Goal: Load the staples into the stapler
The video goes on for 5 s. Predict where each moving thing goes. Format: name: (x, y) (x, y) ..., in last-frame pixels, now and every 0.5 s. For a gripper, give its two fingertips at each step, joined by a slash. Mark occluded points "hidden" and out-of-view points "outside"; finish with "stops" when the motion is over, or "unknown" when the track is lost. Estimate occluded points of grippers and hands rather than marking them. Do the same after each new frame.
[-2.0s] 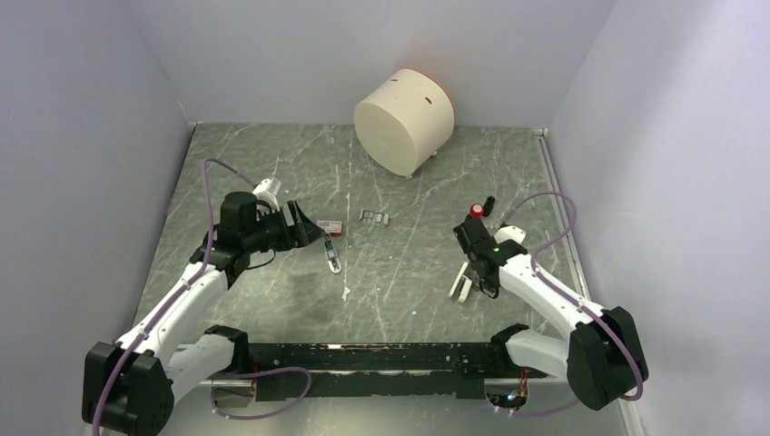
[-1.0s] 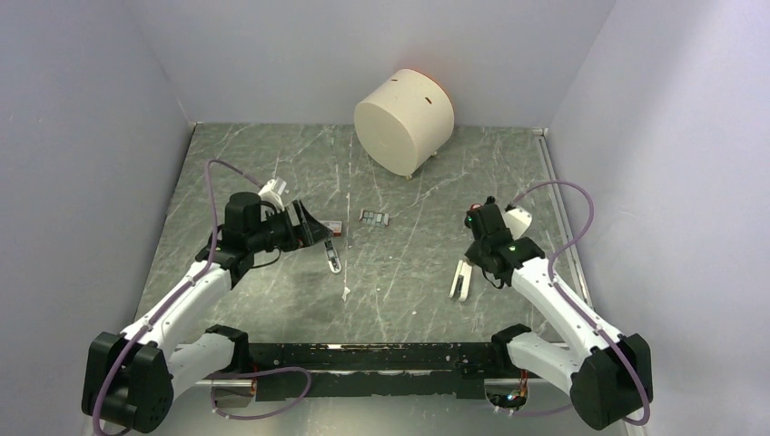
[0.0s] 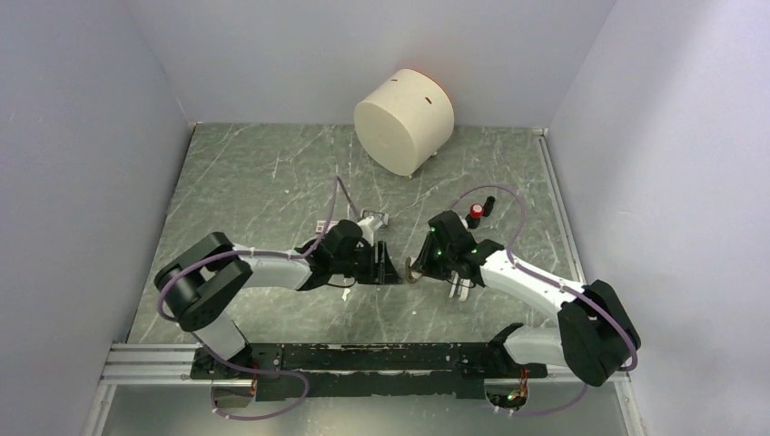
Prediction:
small beige stapler: (411, 270) (411, 270) (411, 270) (412, 269) (414, 267) (416, 268) (415, 271) (414, 272) (414, 271) (416, 266) (422, 250)
robot's left gripper: (389, 281)/(401, 282) (400, 282)/(407, 283) (405, 282)/(408, 282) (405, 281)/(405, 281) (405, 282)/(406, 282) (406, 284)/(407, 284) (405, 285)/(409, 285) (399, 283)/(405, 283) (365, 260)/(375, 259) (348, 250)/(359, 248) (346, 250)/(358, 249)
robot's right gripper: (414, 269)/(420, 271) (411, 269)/(417, 272) (410, 271)/(417, 273) (414, 268)/(421, 270) (422, 253)/(429, 255) (416, 250)/(433, 254) (410, 257)/(430, 263) (407, 261)/(427, 265) (404, 267)/(422, 268) (411, 270)/(420, 271) (420, 249)/(429, 250)

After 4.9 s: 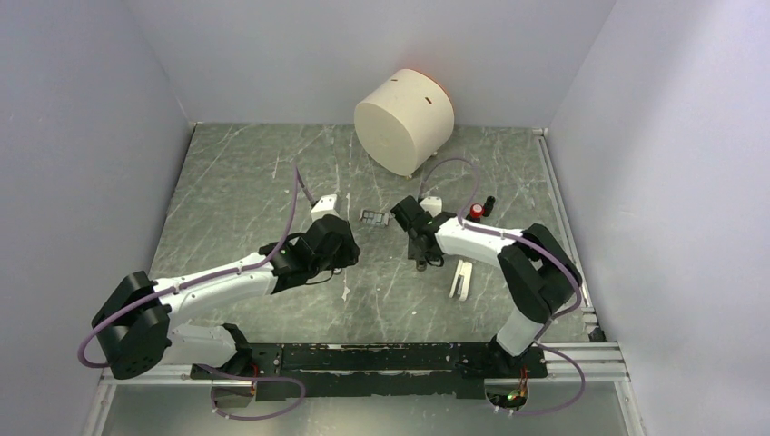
small beige stapler: (421, 253) (424, 241) stops
white stapler: (461, 281) (461, 281) (461, 281) (461, 281) (461, 281) (453, 282) (433, 284) (409, 281) (383, 273) (378, 275) hidden
robot's left gripper: (346, 251)/(358, 249) (345, 252)/(359, 251) (357, 251)/(381, 254) (425, 271)/(447, 281) (449, 283)/(461, 290) (454, 285)/(457, 287) (437, 291)/(437, 291) (381, 281)/(382, 281) (375, 285)/(378, 285) (358, 293)/(366, 292) (342, 287)/(360, 285)
robot's right gripper: (418, 255)/(427, 256) (419, 242)/(436, 242) (469, 253)/(486, 262) (480, 258)/(492, 269) (477, 261)/(488, 272) (477, 259)/(488, 271) (470, 257)/(482, 267) (446, 260)/(459, 267) (405, 273)/(422, 277) (372, 284)/(392, 283) (376, 292)/(389, 290)

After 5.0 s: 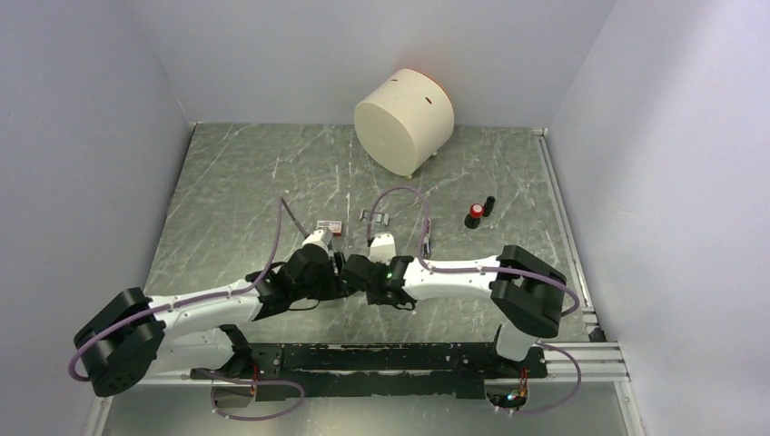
robot's left gripper: (341, 288)/(360, 285) (330, 290)/(352, 287) (330, 288)/(351, 284) (336, 287)/(353, 284) (344, 286)/(358, 285) (372, 286)/(384, 286) (394, 286)/(404, 287) (402, 289)/(410, 290) stops
robot's right gripper: (376, 292)/(390, 290) (376, 288)/(388, 286) (375, 288)/(388, 285) (374, 285)/(387, 283) (381, 280)/(391, 279) (404, 280)/(413, 282) (411, 280)/(420, 283) (410, 280)/(418, 283) (410, 279)/(419, 282) (417, 265)/(426, 267) (417, 236)/(427, 238)

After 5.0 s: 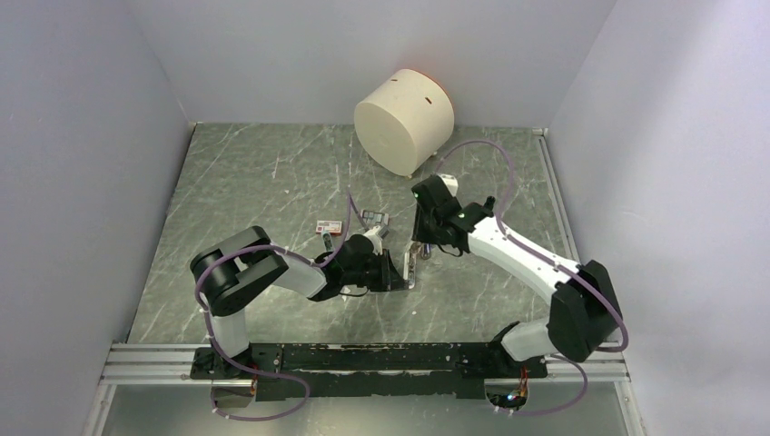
white stapler: (410, 264) (411, 255) (411, 254) (411, 257) (411, 257) (411, 257) (410, 253) (408, 248) (405, 240) stops
robot's left gripper: (405, 287)/(407, 287) (403, 288)/(406, 287) (400, 289)/(402, 288) (392, 286)/(396, 286) (369, 258)/(381, 259) (339, 236)/(365, 237) (326, 234)/(359, 235) (325, 231)/(359, 232) (317, 232)/(350, 232) (304, 223)/(339, 222) (278, 221)/(314, 218)
robot's right gripper: (416, 235)/(426, 236) (407, 221)/(418, 222) (402, 226)/(416, 226) (405, 224)/(426, 225) (409, 258)/(434, 258) (402, 277)/(423, 275) (408, 274)/(419, 274) (405, 264)/(414, 263) (396, 255)/(411, 255) (381, 214)/(394, 214) (365, 195)/(376, 195)

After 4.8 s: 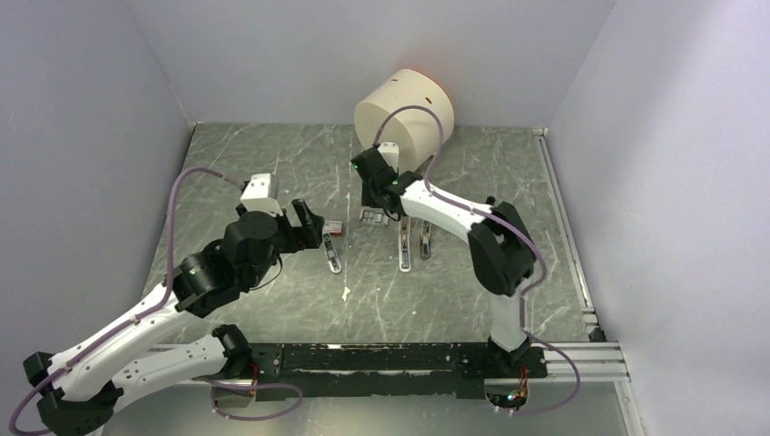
tray of staples: (374, 218) (374, 218) (374, 223) (373, 230) (372, 234) (371, 237) (371, 241) stops
robot's right gripper: (369, 198)/(382, 199) (368, 201)/(378, 201) (368, 207)/(377, 207) (364, 224)/(374, 224) (362, 224)/(374, 224) (376, 222)/(383, 221) (380, 231)/(384, 231) (375, 226)/(385, 225) (371, 231)/(375, 231) (373, 237)/(377, 237) (373, 240)/(380, 240)

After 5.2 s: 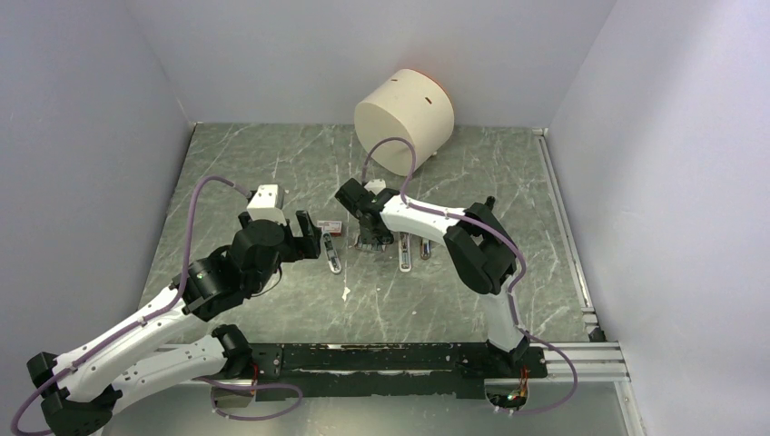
robot's right gripper: (373, 241)/(380, 241) (372, 241)/(379, 241) (374, 241)/(378, 241) (376, 242)/(380, 242) (376, 235)/(381, 235) (384, 231)/(390, 230) (384, 228)/(390, 227) (379, 245)/(384, 243) (373, 245)/(382, 242) (366, 253)/(376, 250) (365, 255)/(376, 251)

